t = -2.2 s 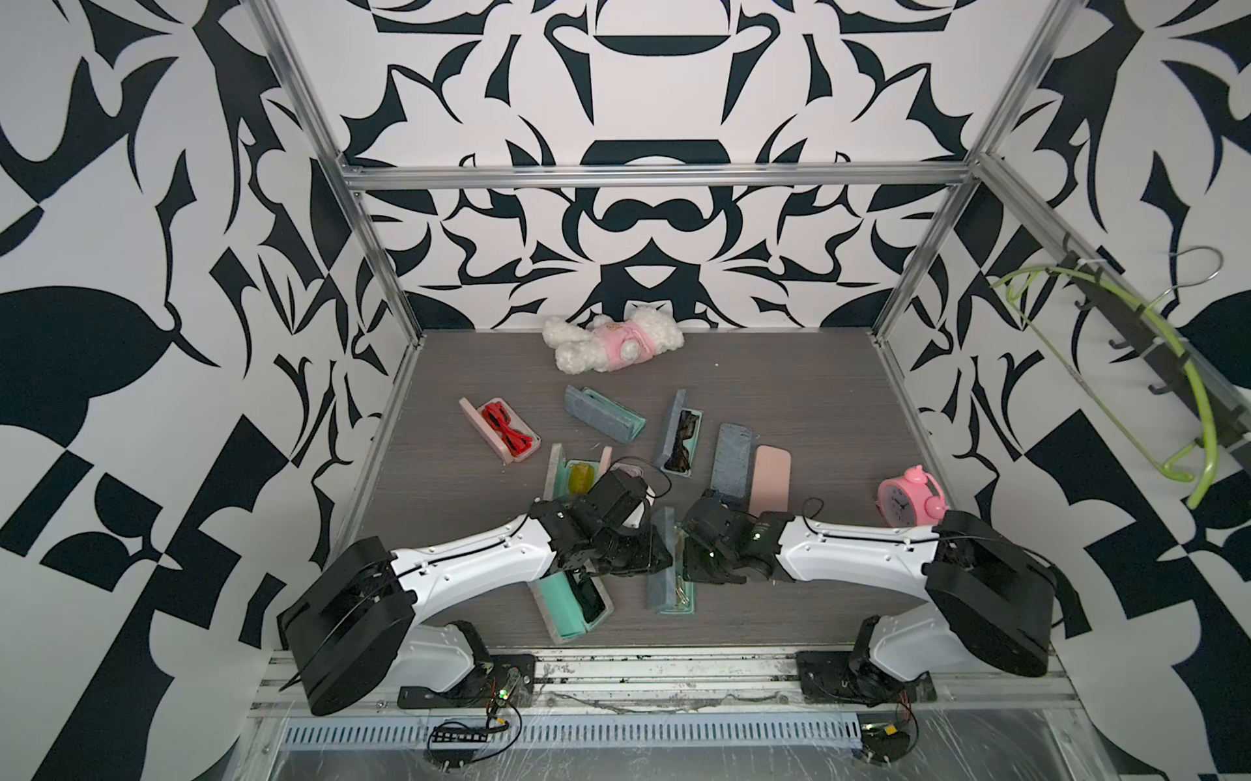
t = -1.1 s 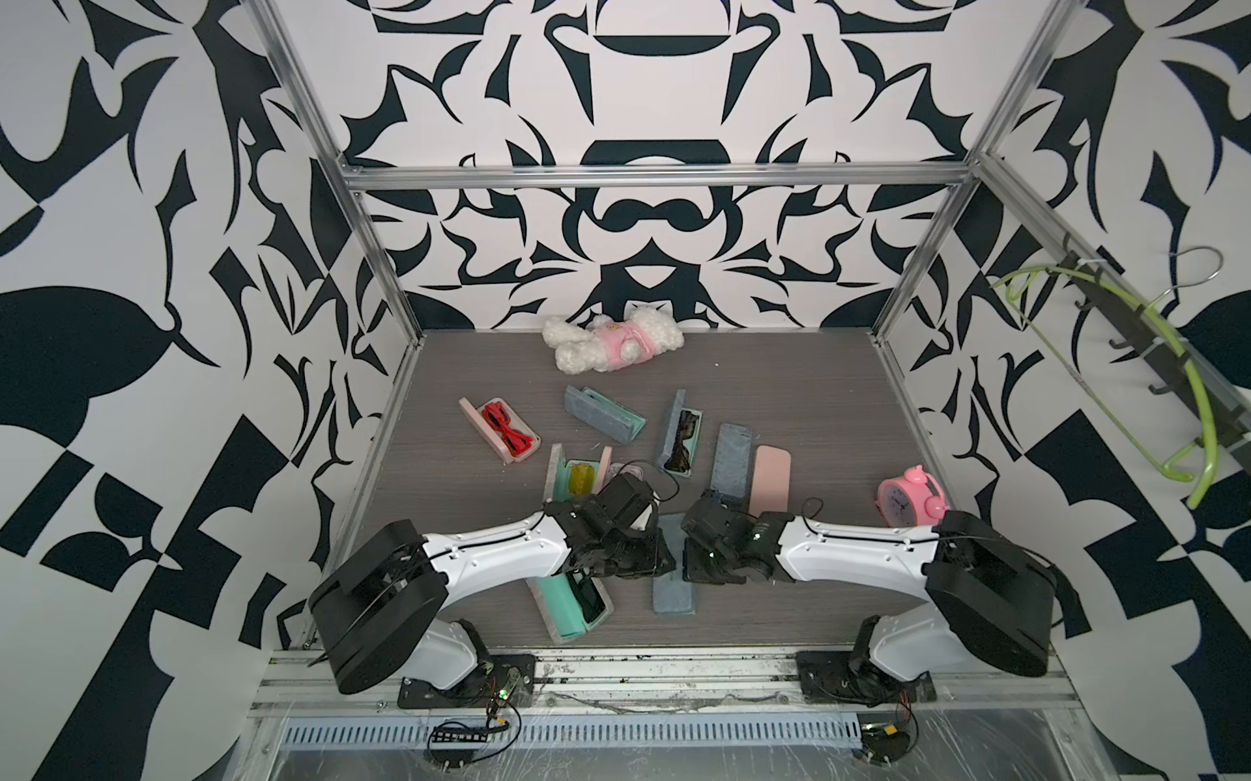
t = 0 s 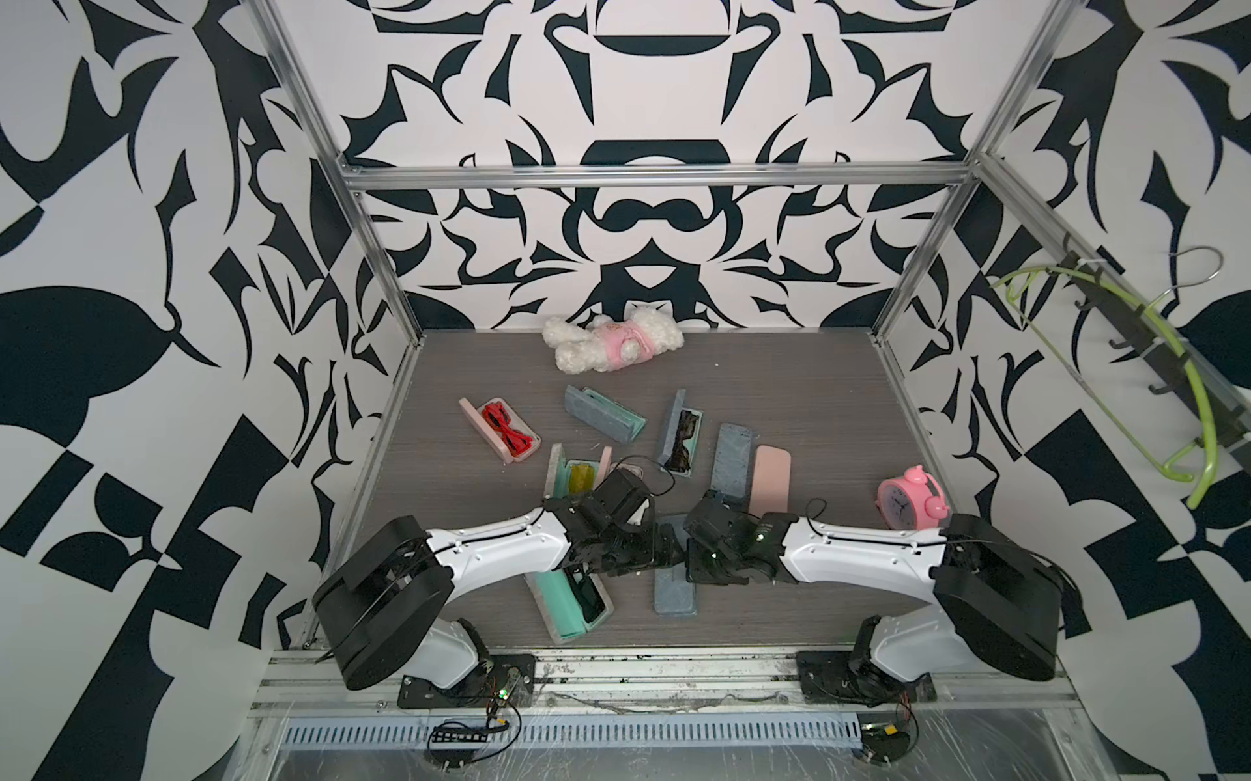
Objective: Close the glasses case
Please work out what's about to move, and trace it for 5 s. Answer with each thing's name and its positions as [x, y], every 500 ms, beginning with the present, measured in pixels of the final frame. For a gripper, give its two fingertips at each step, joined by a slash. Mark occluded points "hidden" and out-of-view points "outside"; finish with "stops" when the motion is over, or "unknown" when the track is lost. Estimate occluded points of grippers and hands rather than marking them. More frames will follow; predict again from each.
grey glasses case with yellow glasses: [674, 566] [677, 568] [679, 568] [680, 568] [678, 568] [676, 568] [688, 558] [700, 558] stops
left gripper: [682, 547]/[680, 562] [688, 541]/[686, 557] [691, 537]/[689, 553] [692, 532]/[690, 549] [694, 527]/[692, 545] [694, 529]/[692, 547] [706, 523]/[706, 537] [717, 521]/[717, 535] [694, 509]/[692, 528] [666, 497]/[661, 520] [637, 484]/[629, 512]
right gripper: [688, 578]/[686, 545] [691, 579]/[689, 546] [693, 580]/[691, 547] [695, 580]/[693, 547] [696, 580]/[694, 547] [698, 578]/[696, 547] [733, 549]/[729, 531] [733, 556]/[727, 539] [715, 564]/[723, 551] [696, 571]/[722, 565] [678, 578]/[721, 578]

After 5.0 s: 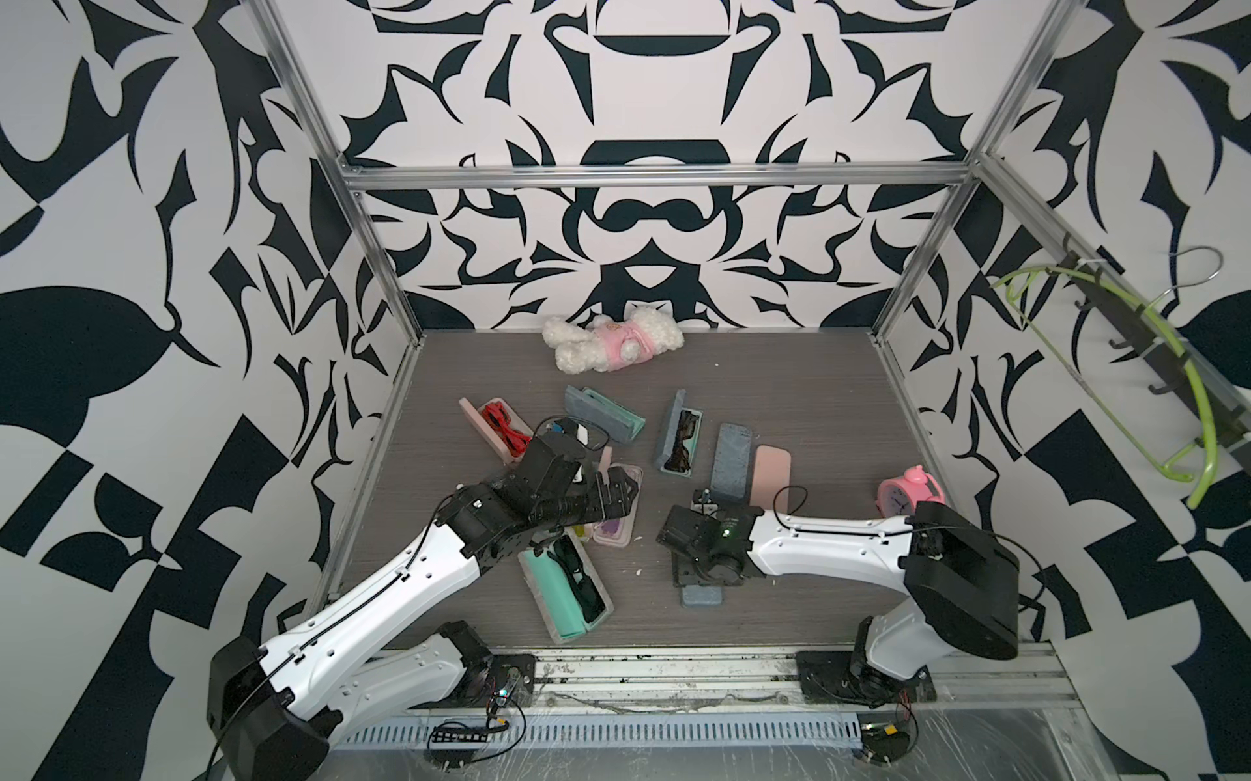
grey glasses case with yellow glasses: [700, 558] [756, 529] [813, 500] [807, 506] [801, 492] [796, 476] [792, 474] stops
pink glasses case: [770, 486] [770, 486] [770, 486] [770, 486] [762, 480] [756, 474] [747, 471] stops
left gripper: [637, 484]/[629, 512] [637, 486]/[629, 514] [637, 488]/[629, 515] [637, 490]/[629, 517] [637, 490]/[629, 517] [637, 490]/[629, 517] [641, 490]/[633, 517] [649, 466]/[643, 491] [658, 442]/[653, 465] [669, 423]/[665, 444] [683, 416]/[678, 435]
right gripper: [678, 578]/[721, 578] [736, 544]/[775, 551] [794, 510]/[829, 523] [788, 510]/[825, 521] [784, 496]/[819, 508] [778, 480]/[813, 490] [770, 473]/[805, 482] [779, 474]/[805, 474] [788, 476]/[805, 466] [791, 476]/[804, 460] [789, 469]/[801, 454]

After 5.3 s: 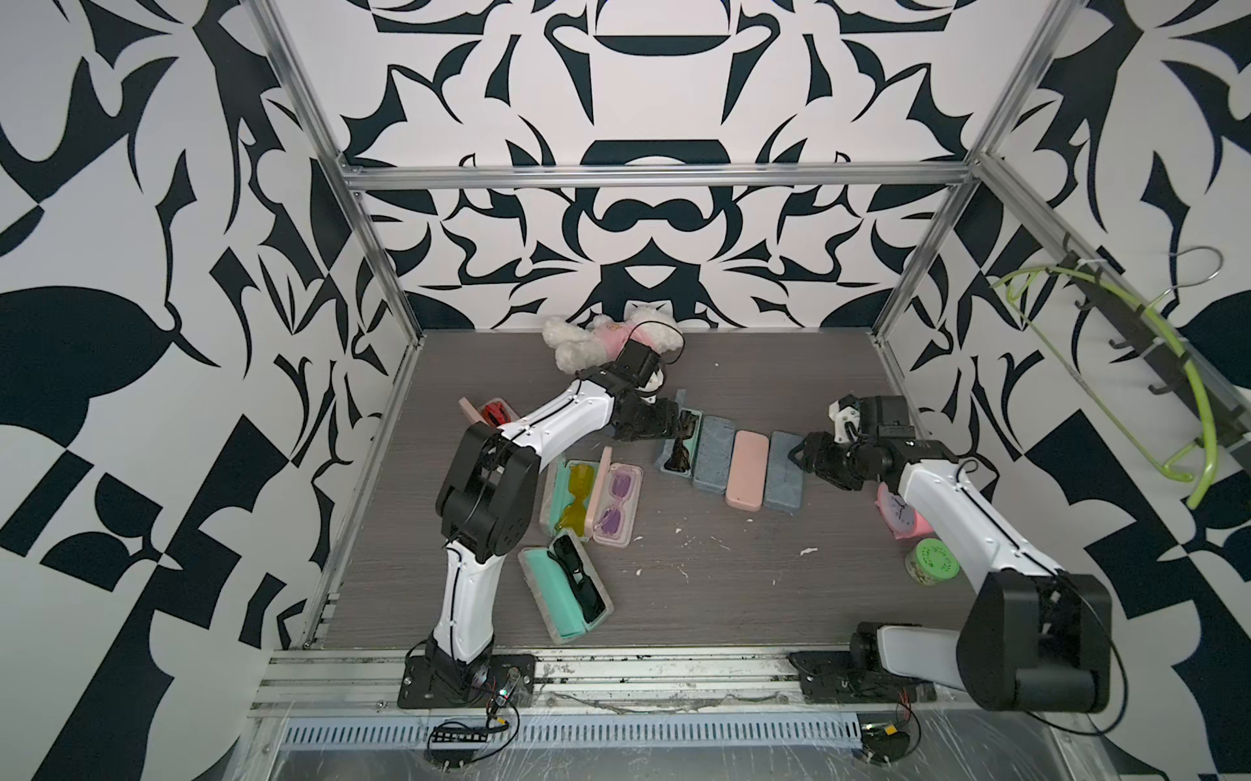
grey glasses case with black sunglasses: [680, 435] [679, 437] [677, 437] [675, 437] [677, 437] [678, 439] [678, 439] [674, 439] [671, 441] [670, 441] [670, 480]
left gripper: [690, 416]/[684, 435] [693, 421]/[681, 441] [694, 424]/[679, 442] [693, 423]/[677, 441] [692, 423]/[675, 441] [693, 431]/[673, 445] [692, 440]/[670, 448] [686, 448]/[664, 451] [681, 452]/[660, 453] [677, 458]/[654, 455] [674, 504]/[647, 498]
right gripper: [792, 461]/[800, 447] [786, 475]/[797, 461] [784, 480]/[796, 467] [783, 481]/[794, 468] [781, 485]/[792, 471] [780, 489]/[790, 475] [774, 492]/[784, 479] [764, 491]/[774, 477] [761, 489]/[772, 475] [759, 488]/[771, 474] [731, 515]/[741, 500]

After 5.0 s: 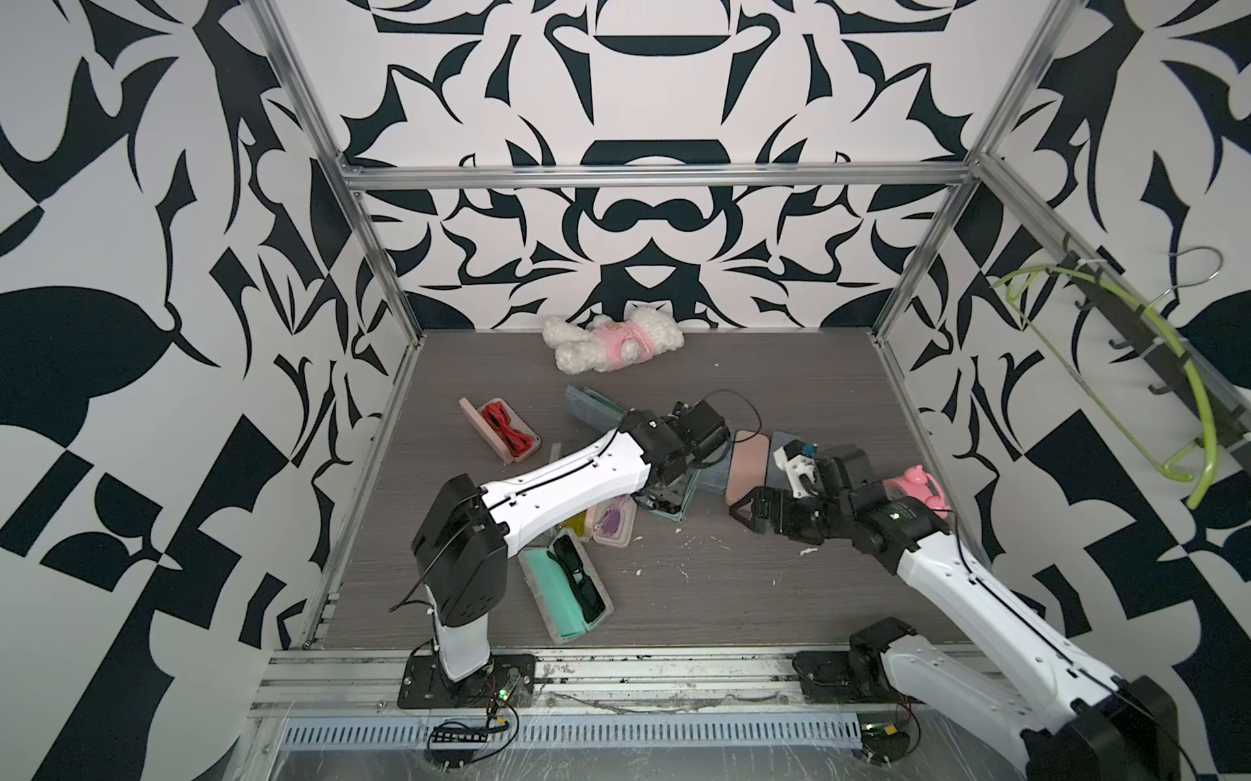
grey glasses case with black sunglasses: [670, 480] [669, 539] stops
left gripper: [674, 504]/[647, 498] [674, 564]/[645, 558] [676, 572]/[647, 566] [667, 574]/[633, 568] [647, 504]/[641, 527] [653, 510]/[645, 533] [653, 518]/[645, 540] [645, 529]/[639, 549] [642, 540]/[637, 558] [647, 539]/[644, 556] [655, 534]/[651, 552]
right gripper: [731, 515]/[741, 500] [721, 556]/[719, 535] [706, 558]/[704, 539] [696, 555]/[694, 535] [667, 568]/[669, 541] [674, 566]/[672, 539] [673, 560]/[671, 532] [676, 557]/[674, 528] stops

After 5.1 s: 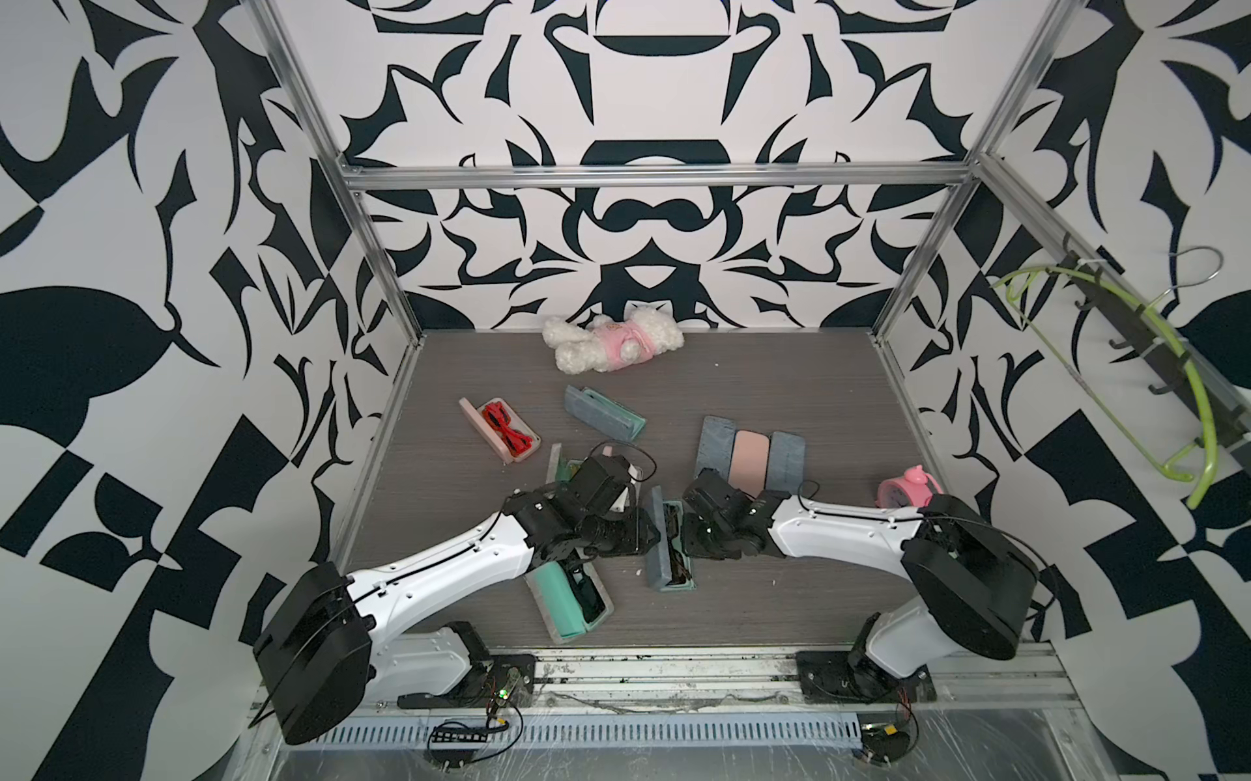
left gripper: [657, 533]/[653, 551] [658, 536]/[654, 552] [662, 540]/[658, 556] [666, 541]/[662, 556] [668, 541]/[664, 556] [672, 541]/[668, 556] [677, 543]/[673, 558] [682, 545]/[678, 558] [683, 546]/[679, 560] [687, 541]/[683, 556] [690, 533]/[686, 551]

